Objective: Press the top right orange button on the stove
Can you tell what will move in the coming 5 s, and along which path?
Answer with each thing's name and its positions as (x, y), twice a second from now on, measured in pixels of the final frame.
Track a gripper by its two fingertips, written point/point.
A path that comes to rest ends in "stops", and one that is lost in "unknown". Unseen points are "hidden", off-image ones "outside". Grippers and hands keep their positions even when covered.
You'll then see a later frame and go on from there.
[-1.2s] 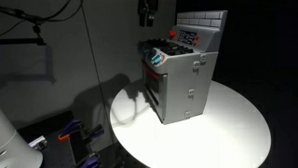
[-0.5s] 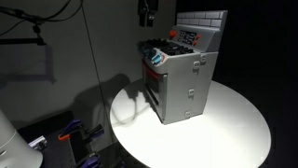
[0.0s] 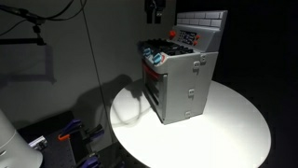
black robot gripper: (149, 23)/(158, 23) (164, 24)/(172, 25) (178, 26)/(185, 28) (187, 31)/(193, 32) (190, 33)/(197, 35) (193, 33)/(199, 35) (195, 35)/(201, 36) (195, 36)/(202, 37) (196, 37)/(203, 38) (185, 31)/(192, 30) (173, 24)/(180, 21)

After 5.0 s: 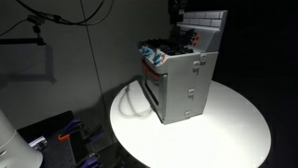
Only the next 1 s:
black robot gripper: (173, 24)/(180, 21) (157, 17)/(165, 13) (145, 21)/(152, 18)

